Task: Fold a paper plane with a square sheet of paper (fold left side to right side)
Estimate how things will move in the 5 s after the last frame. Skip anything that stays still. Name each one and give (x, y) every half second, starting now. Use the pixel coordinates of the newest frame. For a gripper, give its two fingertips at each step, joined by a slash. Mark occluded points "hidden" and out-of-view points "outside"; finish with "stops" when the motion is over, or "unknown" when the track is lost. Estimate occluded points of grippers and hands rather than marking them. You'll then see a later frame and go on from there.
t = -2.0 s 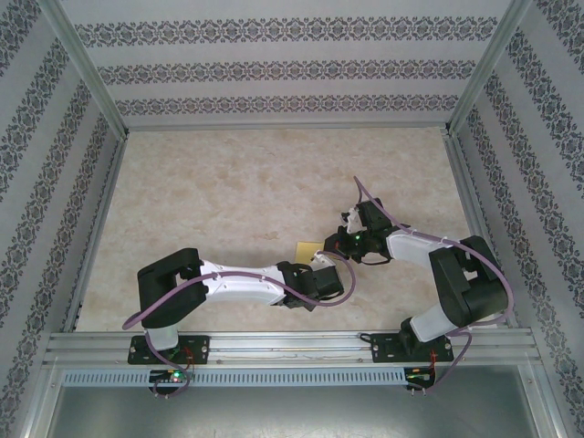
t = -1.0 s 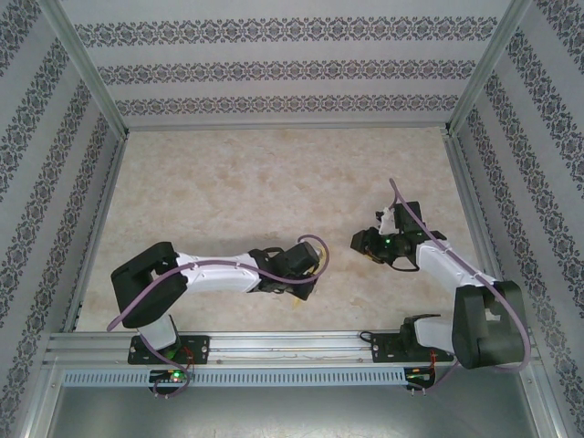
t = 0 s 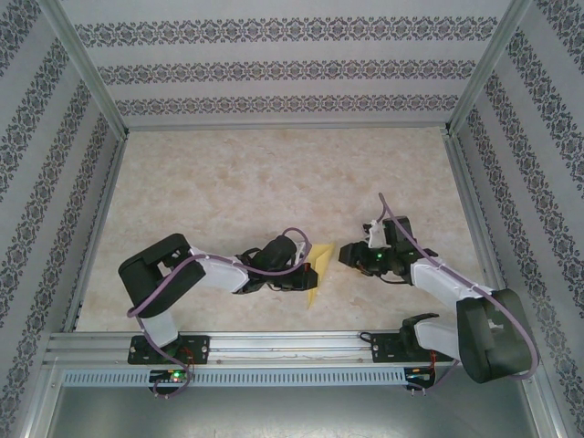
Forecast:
robot's left gripper: (318, 282)/(318, 282) (319, 280)/(319, 280) (316, 279)/(316, 279) (318, 276)/(318, 276) (317, 277)/(317, 277) (315, 279)/(318, 278) (309, 270)/(314, 269) stops
robot's right gripper: (337, 258)/(345, 262) (330, 262)/(338, 266) (324, 260)/(332, 264) (321, 259)/(329, 263) stops

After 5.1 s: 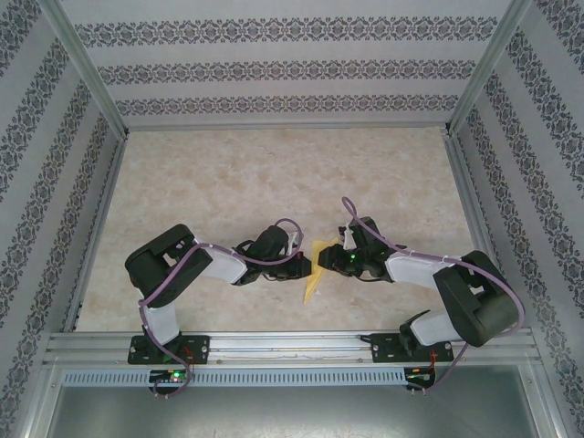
robot's left gripper: (312, 270)/(312, 270) (312, 271)/(312, 271) (312, 271)/(312, 271) (312, 271)/(312, 271) (312, 271)/(312, 271) (311, 270)/(311, 270) (311, 270)/(311, 270) (290, 259)/(293, 258) (313, 267)/(314, 267) (315, 276)/(315, 276) (314, 280)/(314, 280)

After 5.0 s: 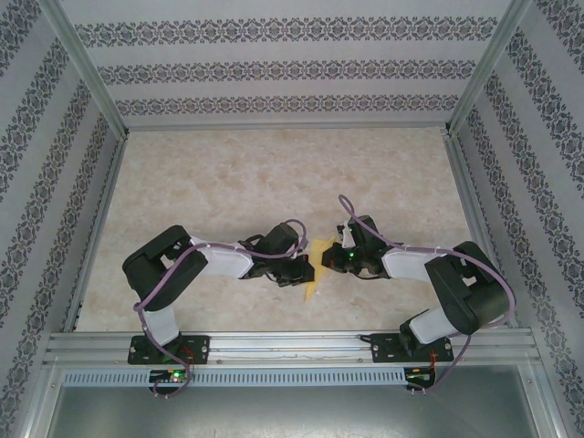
yellow folded paper: (318, 260) (318, 261) (310, 266) stops
robot's left gripper: (314, 280)/(314, 280) (315, 283)/(315, 283) (305, 287)/(305, 287) (302, 288)/(302, 288) stops
robot's right gripper: (322, 263)/(322, 263) (323, 264)/(323, 264) (323, 263)/(323, 263) (308, 271)/(308, 271) (308, 270)/(308, 270) (312, 263)/(312, 263) (324, 249)/(324, 249) (335, 233)/(335, 233) (311, 268)/(311, 268) (305, 275)/(305, 275) (307, 278)/(307, 278)

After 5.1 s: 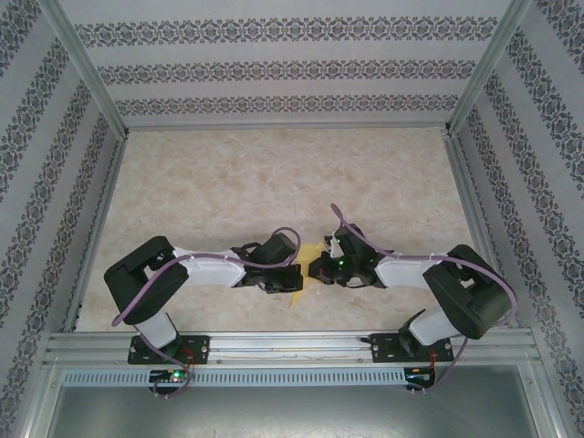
robot's left gripper: (300, 287)/(300, 287) (300, 287)/(300, 287) (304, 275)/(304, 275) (308, 285)/(308, 285) (304, 291)/(304, 291) (303, 292)/(303, 292) (300, 294)/(300, 294) (293, 293)/(293, 293) (306, 295)/(306, 295) (304, 298)/(304, 298) (301, 302)/(301, 302)

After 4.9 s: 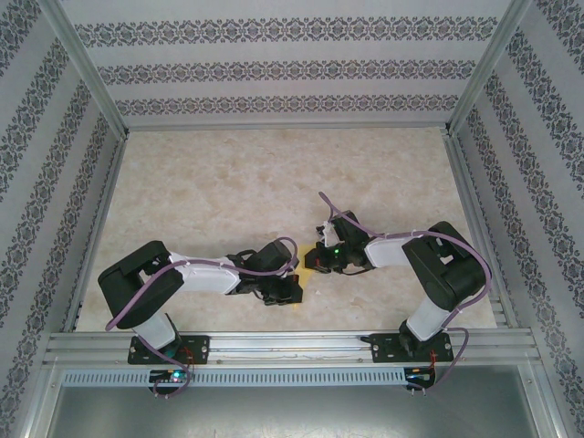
robot's left gripper: (301, 301)/(301, 301) (301, 303)/(301, 303) (293, 314)/(293, 314) (296, 296)/(296, 296) (304, 291)/(304, 291) (297, 293)/(297, 293) (298, 293)/(298, 293) (315, 280)/(315, 280) (311, 290)/(311, 290) (304, 297)/(304, 297) (298, 306)/(298, 306)
robot's right gripper: (304, 268)/(304, 268) (304, 268)/(304, 268) (304, 268)/(304, 268) (304, 268)/(304, 268) (304, 268)/(304, 268) (304, 263)/(304, 263) (308, 256)/(308, 256) stops

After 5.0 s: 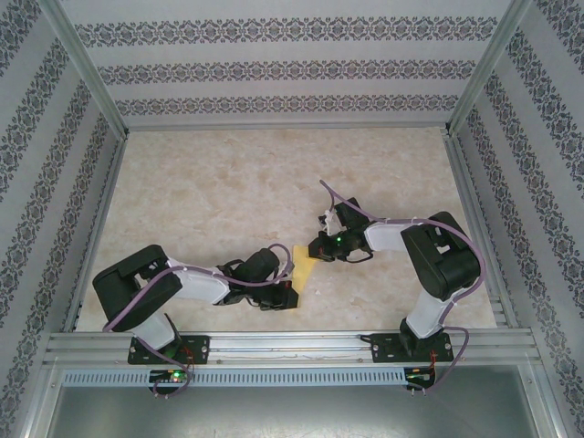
yellow folded paper: (302, 267) (304, 265) (306, 263) (307, 262) (307, 262) (306, 263) (299, 255) (297, 255) stops
robot's left gripper: (299, 306)/(299, 306) (292, 313)/(292, 313) (274, 273)/(278, 273) (236, 247)/(250, 246) (227, 248)/(241, 247) (225, 249)/(239, 248) (220, 243)/(238, 242) (229, 238)/(244, 233) (244, 244)/(256, 239) (258, 252)/(267, 247) (276, 254)/(281, 250)
robot's right gripper: (310, 256)/(310, 256) (310, 253)/(310, 253) (316, 233)/(329, 236) (303, 253)/(324, 256) (300, 255)/(316, 256) (309, 261)/(313, 261) (311, 245)/(311, 245) (308, 240)/(308, 240) (301, 252)/(301, 252) stops

